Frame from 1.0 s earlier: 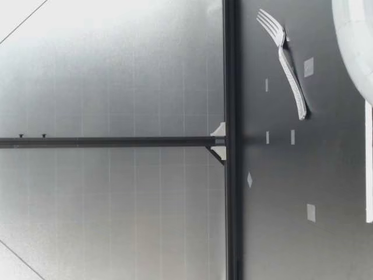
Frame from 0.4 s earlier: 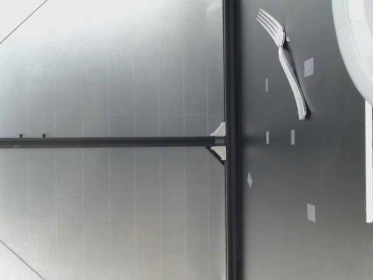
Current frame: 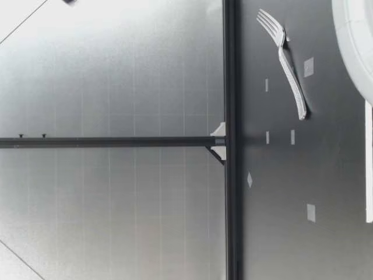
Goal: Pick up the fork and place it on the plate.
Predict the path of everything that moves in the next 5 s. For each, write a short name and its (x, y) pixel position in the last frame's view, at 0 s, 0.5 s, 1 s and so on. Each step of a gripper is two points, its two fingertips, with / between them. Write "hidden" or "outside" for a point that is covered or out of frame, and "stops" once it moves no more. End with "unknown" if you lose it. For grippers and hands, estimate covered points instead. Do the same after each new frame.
silver fork: (285, 61) (285, 61) (285, 61) (285, 61) (285, 61) (285, 61) (285, 60) (254, 80) (128, 148) (36, 231) (36, 270)
left gripper: outside (226, 44)/(209, 52) (263, 39)/(245, 54) (272, 44)/(256, 60) (283, 45)/(266, 61) (289, 48)/(276, 60) (287, 52)/(283, 57) (256, 73)/(254, 76) (129, 139)/(124, 143) (43, 219)/(32, 224) (43, 262)/(29, 268)

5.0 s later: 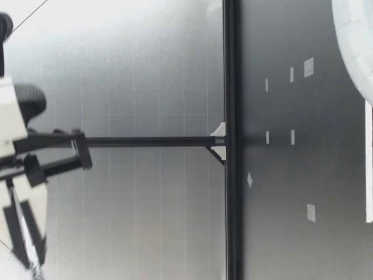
silver fork: (36, 270) (14, 276) (24, 276) (31, 276) (36, 275) (40, 275) (30, 270) (200, 242) (318, 200) hidden hidden
left gripper: (43, 262)/(29, 268) (12, 279)/(0, 279) (23, 279)/(6, 279) (33, 279)/(13, 279) outside outside outside (31, 114)/(30, 111) (40, 113)/(38, 110) (47, 111)/(45, 108) (52, 108)/(50, 105)

